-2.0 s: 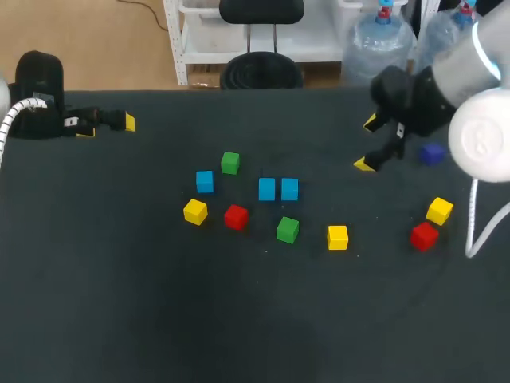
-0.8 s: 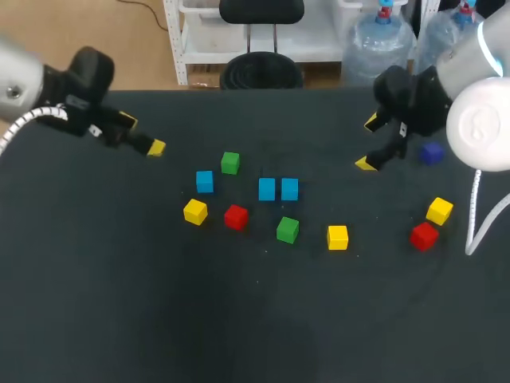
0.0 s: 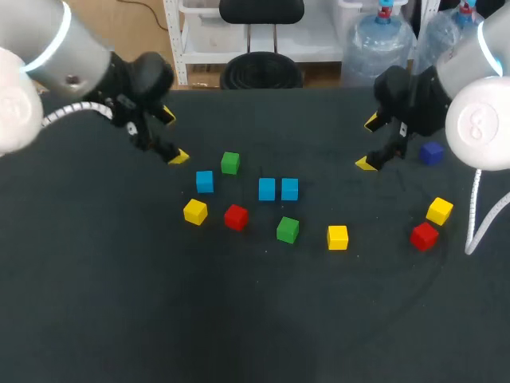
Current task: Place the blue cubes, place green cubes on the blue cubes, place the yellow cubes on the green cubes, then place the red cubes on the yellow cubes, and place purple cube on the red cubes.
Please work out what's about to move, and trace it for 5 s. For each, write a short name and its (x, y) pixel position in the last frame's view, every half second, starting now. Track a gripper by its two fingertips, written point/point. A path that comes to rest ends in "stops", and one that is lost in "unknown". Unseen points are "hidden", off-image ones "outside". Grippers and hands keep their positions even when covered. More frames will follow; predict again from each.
light blue cube: (205, 182) (205, 182) (205, 182) (205, 182) (205, 182) (205, 182) (205, 182) (206, 182) (206, 181) (207, 177) (204, 158)
robot's left gripper: (171, 122)/(183, 158) (190, 142)/(195, 180) (197, 146)/(201, 183) (202, 152)/(207, 189) (205, 157)/(207, 193) (207, 159)/(210, 194) (205, 160)/(208, 194) (204, 165)/(206, 192) (205, 173)/(206, 188) (208, 169)/(208, 181) (203, 146)/(204, 158)

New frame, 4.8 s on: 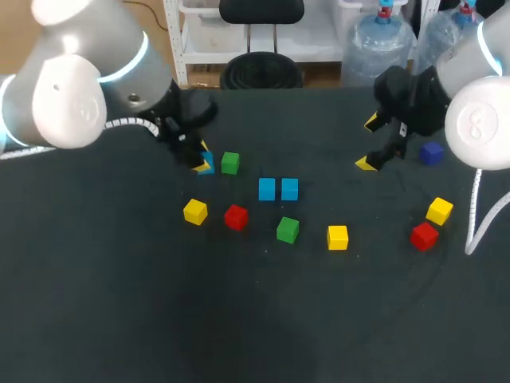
light blue cube: (206, 163) (202, 152) (215, 161) (229, 173) (226, 168) (226, 168) (228, 170) (233, 173) (236, 177) (239, 183) (241, 187)
robot's left gripper: (204, 154)/(205, 166) (200, 143)/(201, 156) (215, 152)/(215, 165) (227, 164)/(227, 177) (224, 160)/(225, 172) (224, 159)/(224, 172) (225, 160)/(225, 173) (233, 166)/(232, 179) (236, 167)/(235, 179) (240, 173)/(239, 186) (242, 178)/(240, 190)

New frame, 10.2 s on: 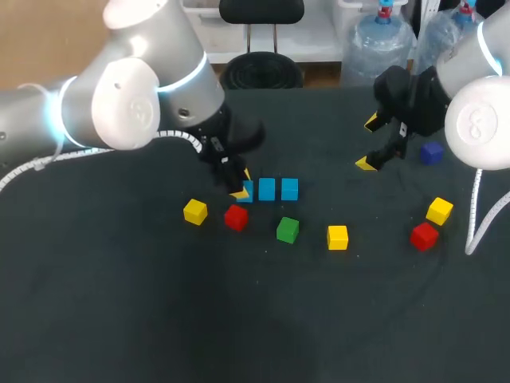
robot's left gripper: (246, 183)/(244, 195) (245, 183)/(243, 194) (245, 183)/(243, 194) (245, 183)/(243, 194) (245, 181)/(243, 196) (246, 173)/(242, 206) (246, 173)/(242, 206) (248, 163)/(245, 197) (242, 158)/(241, 192) (245, 151)/(236, 186) (248, 144)/(238, 176)

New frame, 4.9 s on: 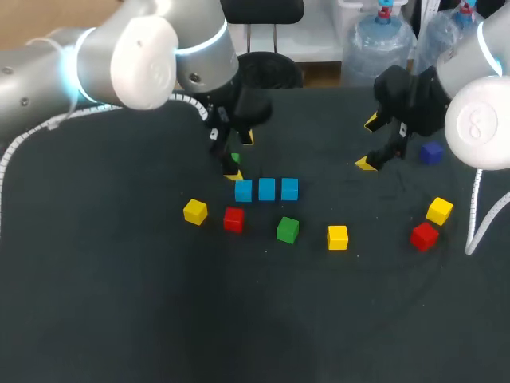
green cube: (230, 163) (230, 163) (230, 163) (231, 163) (231, 162) (234, 157) (240, 147) (245, 154) (250, 162) (254, 171) (256, 175)
robot's left gripper: (249, 144)/(238, 177) (241, 140)/(232, 171) (237, 141)/(228, 171) (232, 150)/(226, 171) (231, 156)/(227, 166) (232, 150)/(229, 160) (237, 141)/(237, 152) (240, 146)/(241, 157) (247, 156)/(247, 168) (253, 165)/(253, 177) (253, 172)/(254, 183)

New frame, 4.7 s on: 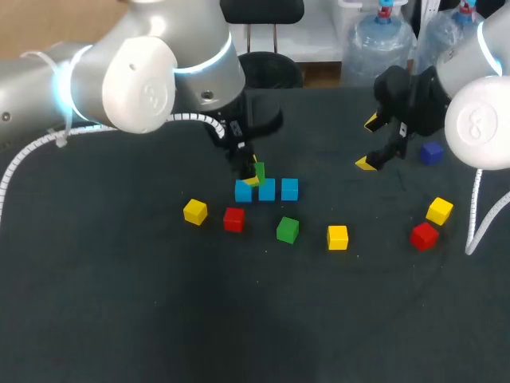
robot's left gripper: (253, 168)/(253, 180) (253, 172)/(253, 184) (252, 172)/(252, 183) (252, 172)/(253, 184) (251, 173)/(252, 184) (251, 173)/(252, 184) (251, 172)/(251, 184) (251, 172)/(251, 184) (251, 171)/(251, 185) (251, 165)/(252, 187) (252, 154)/(253, 188)

